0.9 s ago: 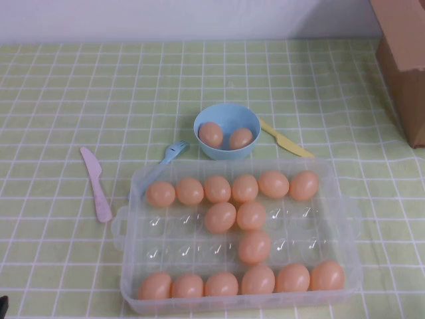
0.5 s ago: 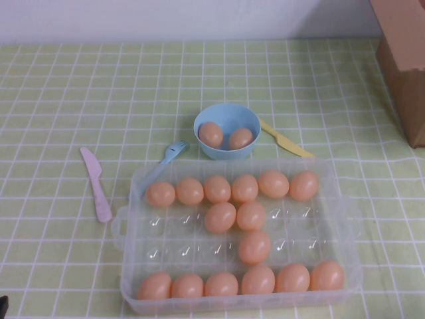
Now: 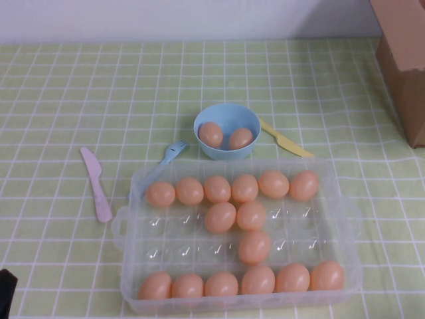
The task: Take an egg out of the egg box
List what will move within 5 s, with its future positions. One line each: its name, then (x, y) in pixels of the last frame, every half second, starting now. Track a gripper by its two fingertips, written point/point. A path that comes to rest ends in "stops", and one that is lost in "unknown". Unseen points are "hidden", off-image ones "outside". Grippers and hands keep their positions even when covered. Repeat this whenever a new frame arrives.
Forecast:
brown egg: (220, 217) (220, 217) (220, 217) (220, 217) (220, 217) (220, 217) hidden hidden hidden (225, 100) (229, 110)
robot's left gripper: (8, 278)/(8, 278) outside (26, 266)/(26, 266) (52, 206)/(52, 206) (170, 189)/(170, 189) (211, 194)/(231, 219) (222, 203)/(237, 228) (216, 205)/(229, 230) (214, 199)/(226, 218) (216, 95)/(233, 109) (221, 105)/(237, 115)

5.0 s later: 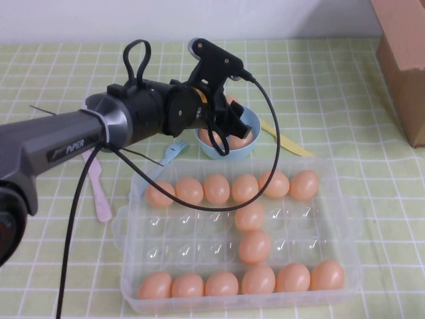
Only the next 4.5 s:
brown egg: (229, 110) (231, 114) (232, 118) (234, 122) stops
robot's left gripper: (221, 105)/(237, 115) (214, 99)/(239, 113) (177, 88)/(178, 88) (141, 91)/(141, 91) (107, 144)/(108, 145) (25, 237)/(25, 237) outside outside outside outside

